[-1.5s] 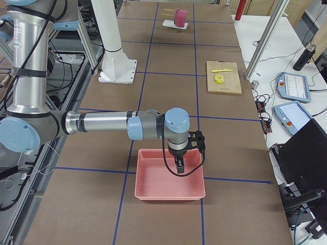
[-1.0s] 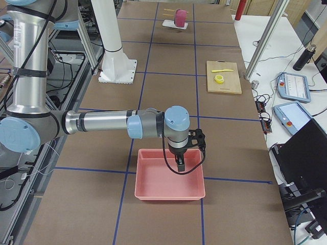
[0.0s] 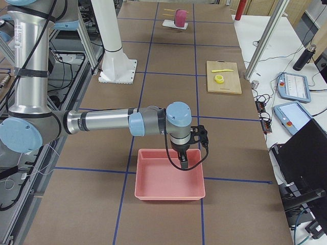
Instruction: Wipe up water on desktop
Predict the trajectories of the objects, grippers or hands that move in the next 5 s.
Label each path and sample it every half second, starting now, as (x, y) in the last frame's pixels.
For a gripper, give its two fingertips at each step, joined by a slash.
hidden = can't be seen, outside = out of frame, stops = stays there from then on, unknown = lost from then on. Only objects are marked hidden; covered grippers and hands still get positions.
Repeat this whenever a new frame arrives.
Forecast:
pink cloth: (180, 18) (180, 18) (180, 18) (180, 18) (180, 18) (180, 18) (180, 18) (181, 18) (181, 17) (185, 12) (190, 17)
right gripper: (184, 168)/(184, 166) (184, 168)/(184, 166) (184, 169)/(184, 167) (184, 169)/(184, 167) (184, 170)/(184, 168) (184, 170)/(184, 168) (184, 170)/(183, 168) (184, 170)/(183, 168) (184, 170)/(183, 168) (184, 170)/(184, 168) (189, 153)/(189, 151)
left gripper: outside outside outside (180, 8)/(180, 7) (180, 9)/(180, 7) (180, 10)/(180, 8) (180, 11)/(180, 9) (180, 10)/(180, 8) (181, 8)/(181, 7) (188, 3)/(188, 2) (194, 7)/(194, 6)

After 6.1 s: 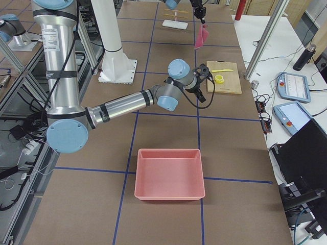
pink cloth: (201, 37) (197, 43) (192, 49) (190, 51) (189, 50) (188, 49) (189, 56) (189, 64) (195, 74) (192, 85) (188, 96)
right gripper: (203, 102)/(204, 100) (196, 87)/(197, 85) (188, 72)/(190, 69) (185, 65)/(187, 62) (184, 65)/(186, 62) (184, 64)/(186, 62) (187, 66)/(189, 64) (191, 68)/(192, 66) (198, 73)/(199, 72) (195, 83)/(196, 82) (191, 94)/(192, 92)
left gripper: (204, 24)/(203, 23) (199, 31)/(198, 30) (194, 37)/(193, 37) (191, 39)/(190, 39) (190, 38)/(188, 37) (189, 36)/(187, 35) (193, 29)/(190, 30) (198, 23)/(194, 24) (200, 14)/(197, 15) outside outside

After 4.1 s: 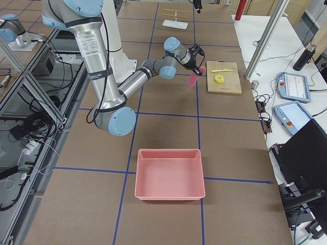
pink cloth: (196, 76) (192, 87) (188, 97) (185, 99) (181, 86) (182, 86) (185, 94) (189, 102) (190, 101) (189, 95) (188, 89)
right gripper: (199, 75)/(200, 73) (194, 85)/(195, 84) (191, 95)/(192, 94) (189, 97)/(191, 96) (182, 82)/(184, 82) (181, 84)/(183, 83) (184, 96)/(186, 95) (188, 107)/(189, 106) (189, 105)/(190, 104) (188, 96)/(190, 95) (188, 87)/(190, 86)

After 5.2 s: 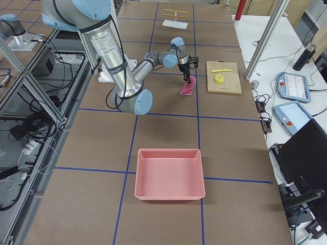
pink cloth: (188, 86) (183, 72) (187, 72) (191, 74) (193, 83) (192, 98) (177, 126) (167, 146) (159, 165) (162, 178) (162, 179)
right gripper: (188, 83)/(190, 83) (182, 69)/(184, 69) (186, 69)/(188, 68) (190, 70)/(192, 70) (193, 80)/(194, 79) (193, 95)/(194, 93) (179, 124)/(179, 122) (168, 146)/(169, 144) (159, 167)/(159, 164) (161, 170)/(160, 164) (162, 175)/(160, 169)

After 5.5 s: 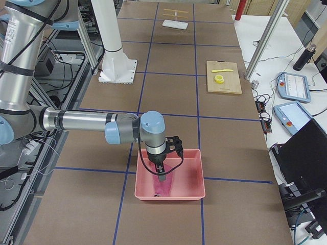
right gripper: (162, 181)/(161, 174) (160, 176)/(159, 169) (158, 171)/(158, 165) (157, 169)/(157, 163) (160, 172)/(160, 166) (162, 172)/(162, 166) (164, 171)/(164, 166) (166, 170)/(166, 165) stops

